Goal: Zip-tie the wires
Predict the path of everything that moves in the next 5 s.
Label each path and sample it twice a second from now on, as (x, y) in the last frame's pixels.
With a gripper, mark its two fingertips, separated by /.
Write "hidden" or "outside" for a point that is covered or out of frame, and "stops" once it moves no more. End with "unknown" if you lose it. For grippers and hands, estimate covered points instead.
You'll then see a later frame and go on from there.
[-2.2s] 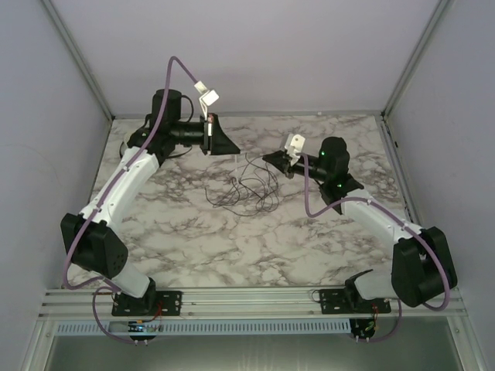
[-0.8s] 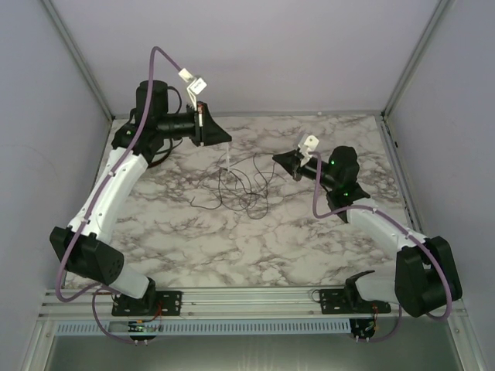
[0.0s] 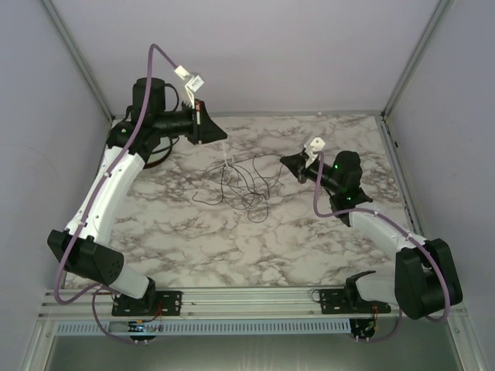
bundle of thin dark wires: (241, 189) (242, 185) (243, 184) (241, 184) (231, 185) (233, 184) (223, 185) (221, 185) (222, 185) stops
white zip tie: (225, 155) (224, 155) (223, 154) (221, 153) (217, 150) (216, 148) (215, 147) (214, 147) (214, 148) stops
robot's left gripper: (226, 134)/(226, 135) (225, 135)/(225, 135) (224, 134)/(224, 134) (222, 133)/(222, 133) (220, 131)/(220, 131) (217, 126)/(217, 126) (216, 125)/(217, 125) (216, 125)/(216, 125) stops
robot's right gripper: (281, 158)/(281, 158) (288, 157)/(289, 157) (291, 155)/(292, 155) (297, 156)/(297, 155) (289, 160)/(294, 156) (270, 158)/(276, 149) (254, 166)/(262, 151) (240, 163)/(247, 150) (233, 168)/(236, 162) (230, 174)/(232, 171) (236, 174)/(236, 174)

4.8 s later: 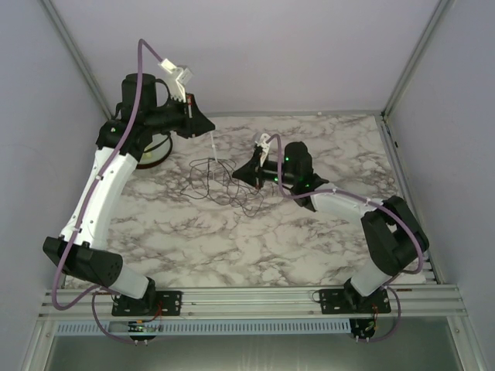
white zip tie: (213, 148) (212, 158) (210, 156) (208, 154) (207, 150) (208, 150) (210, 152) (212, 153) stops
robot's left gripper: (214, 125)/(214, 126) (212, 135)/(212, 136) (209, 134)/(209, 134) (207, 132)/(208, 132) (207, 128)/(207, 128) (208, 128)/(208, 128) (212, 132)/(212, 132) stops
robot's right gripper: (232, 175)/(232, 174) (244, 175)/(244, 174) (255, 178)/(255, 178) (260, 178)/(261, 178) (260, 178)/(262, 175) (247, 156)/(255, 142) (220, 148)/(224, 134) (210, 148)/(212, 141) (216, 144)/(218, 138) (212, 147)/(214, 141) (208, 151)/(208, 149)

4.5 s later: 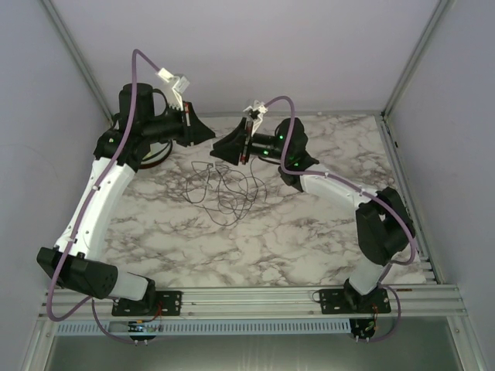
white zip tie: (213, 154) (214, 154) (214, 153) (214, 151) (209, 178) (207, 183) stops
robot's left gripper: (214, 133)/(214, 133) (215, 132)/(215, 132) (215, 133)/(216, 133) (217, 129)/(218, 129) (218, 114)/(218, 115) (198, 146)/(211, 147) (159, 191)/(174, 180) (169, 202)/(176, 186) (172, 192)/(177, 182) (180, 193)/(181, 189) (184, 187)/(184, 187)
robot's right gripper: (210, 152)/(211, 146) (208, 151)/(208, 148) (208, 149)/(208, 148) (209, 150)/(209, 150) (209, 170)/(209, 169) (214, 171)/(216, 167) (223, 167)/(226, 162) (226, 168)/(230, 162) (227, 168)/(231, 163) (227, 169)/(231, 164) (222, 175)/(225, 168)

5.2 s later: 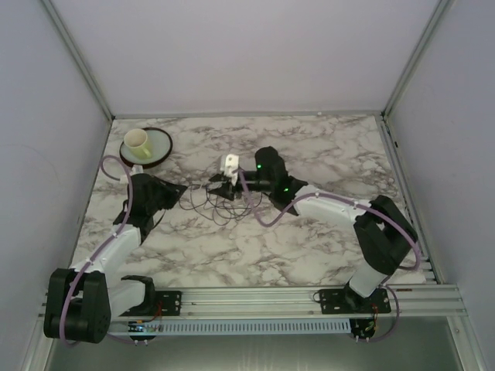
white zip tie: (207, 185) hidden hidden (207, 184) (211, 179) (214, 174) (214, 174) (216, 175) (219, 173) (220, 169) (222, 164)
robot's left gripper: (186, 187)/(186, 186) (188, 184)/(188, 183) (189, 184)/(189, 183) (184, 187)/(192, 173) (177, 167)/(192, 161) (202, 168)/(212, 175) (216, 169)/(220, 173) (220, 168)/(221, 168) (222, 157)/(222, 157) (222, 149)/(222, 149) (223, 136)/(223, 136)
robot's right gripper: (207, 191)/(209, 181) (197, 201)/(197, 193) (194, 197)/(194, 188) (196, 193)/(196, 192) (212, 182)/(212, 182) (213, 179)/(213, 179) (212, 180)/(212, 179) (214, 179)/(214, 179) (216, 177)/(216, 176) (217, 180)/(218, 179) (219, 184)/(219, 183)

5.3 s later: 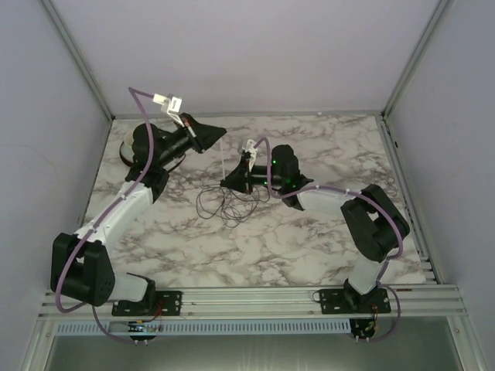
bundle of thin dark wires: (231, 202) (231, 202) (230, 201) (229, 200) (223, 194) (237, 191) (248, 190) (255, 188) (253, 188) (244, 189) (234, 189)
white zip tie: (223, 161) (223, 162) (222, 163) (220, 162) (213, 151) (206, 148) hidden hidden hidden hidden (180, 134)
robot's left gripper: (225, 128)/(225, 128) (226, 120)/(226, 120) (221, 130)/(221, 130) (221, 131)/(221, 131) (211, 114)/(211, 115) (207, 120)/(207, 120) (189, 130)/(190, 130) (177, 132)/(178, 132) (166, 132)/(177, 134) (162, 148)/(186, 157) (173, 176)/(193, 184)
robot's right gripper: (220, 184)/(220, 183) (220, 187)/(222, 182) (232, 179)/(241, 156) (218, 196)/(223, 174) (221, 187)/(223, 181) (234, 175)/(234, 174) (254, 172)/(254, 171) (261, 173)/(261, 173) (249, 171)/(249, 171) (229, 170)/(229, 169) (224, 160)/(225, 160)

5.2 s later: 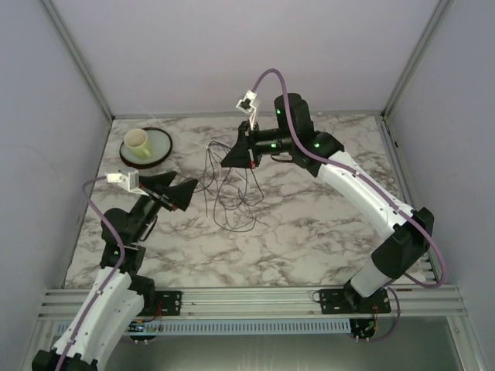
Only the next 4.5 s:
bundle of thin dark wires: (230, 189) (230, 192) (227, 194) (228, 191) (224, 186) (221, 182) (217, 177) (232, 175) (235, 179) (233, 184)
white zip tie: (180, 134) (178, 142) (179, 147) (186, 151) (203, 144) (222, 137) (240, 129) (249, 151) (250, 178) (246, 185)
robot's left gripper: (177, 172)/(196, 179) (197, 158)/(215, 168) (194, 148)/(214, 156) (208, 145)/(212, 146) (203, 151)/(204, 151) (204, 165)/(205, 165) (210, 158)/(211, 158) (240, 156)/(240, 156) (236, 159)/(236, 159) (234, 163)/(234, 163)
robot's right gripper: (221, 165)/(221, 164) (216, 168)/(216, 168) (215, 170)/(215, 170) (215, 170)/(215, 170) (228, 152)/(228, 151) (223, 149)/(226, 148) (247, 137)/(248, 137) (264, 132)/(270, 129) (267, 154)/(287, 141) (259, 171)/(269, 148)

